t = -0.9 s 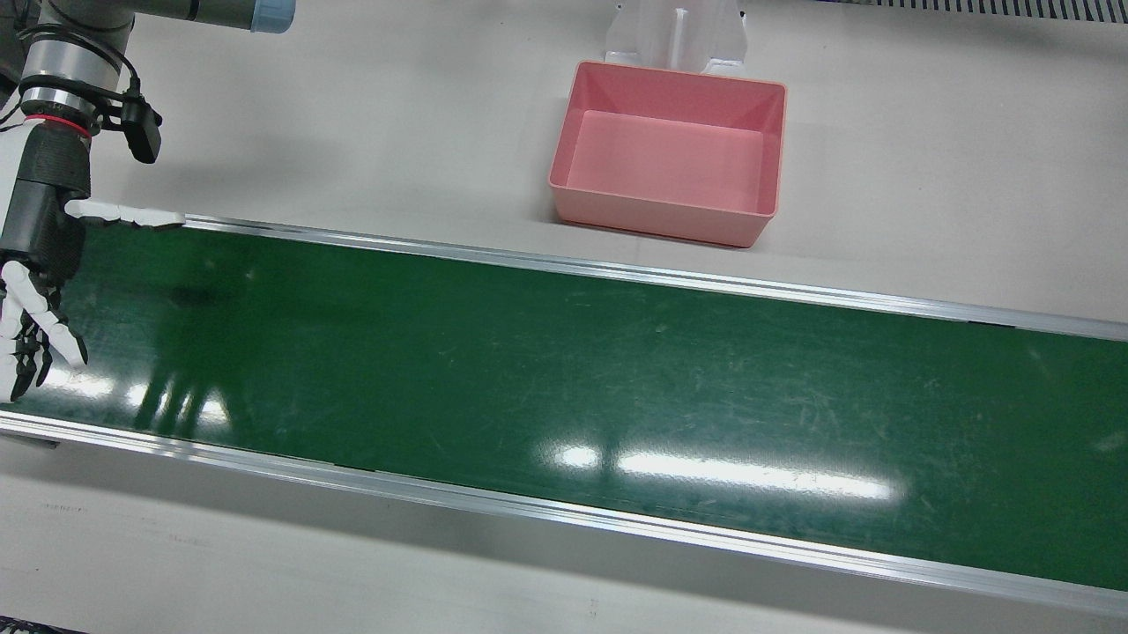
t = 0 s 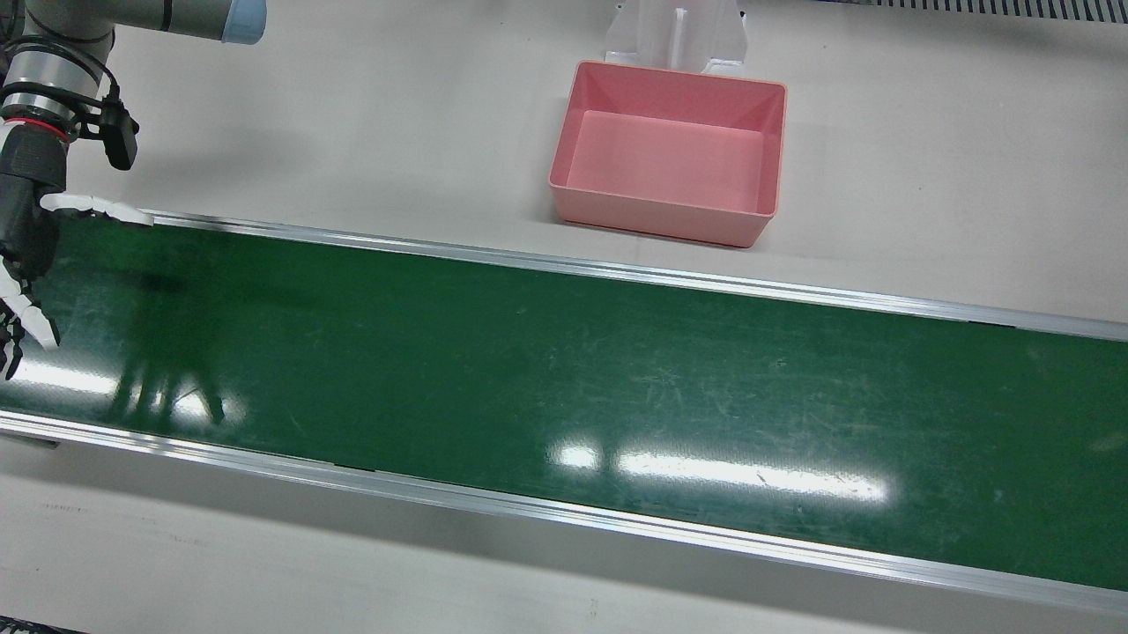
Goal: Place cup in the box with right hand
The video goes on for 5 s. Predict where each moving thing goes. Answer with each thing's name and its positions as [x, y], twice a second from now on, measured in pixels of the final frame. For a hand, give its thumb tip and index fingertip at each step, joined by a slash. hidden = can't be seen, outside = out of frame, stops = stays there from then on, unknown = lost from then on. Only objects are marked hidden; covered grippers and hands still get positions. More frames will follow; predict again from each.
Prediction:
light blue plastic cup: hidden hidden hidden [1098, 449] [960, 428] [815, 406] [715, 392] [641, 382] [502, 363] [368, 346] [279, 331]
white five-fingered robot hand: [152, 220]/[53, 345] [139, 238]/[41, 359] [126, 255]/[30, 372] [113, 273]/[18, 385] [145, 264]/[57, 389] [179, 267]/[97, 396] [195, 272]/[115, 399] [198, 274]/[120, 398] [217, 278]/[151, 388] [238, 274]/[177, 379] [249, 260]/[187, 373]

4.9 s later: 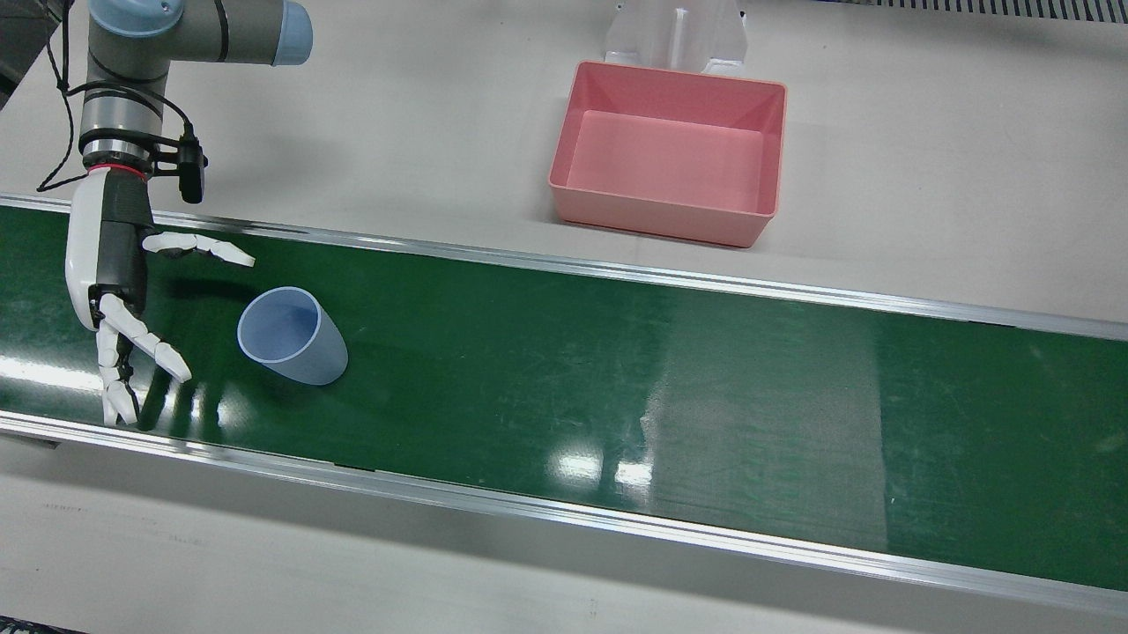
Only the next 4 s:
light blue plastic cup: [291, 336] [241, 312] [192, 288] [213, 237] [341, 157] [516, 95] [657, 58] [645, 119] [609, 135]
white five-fingered robot hand: [252, 262]/[187, 377] [240, 252]/[188, 359] [229, 242]/[190, 341] [263, 188]/[237, 289] [374, 95]/[366, 201] [534, 45]/[554, 132] [666, 8]/[709, 74] [607, 53]/[638, 103] [364, 156]/[328, 249]

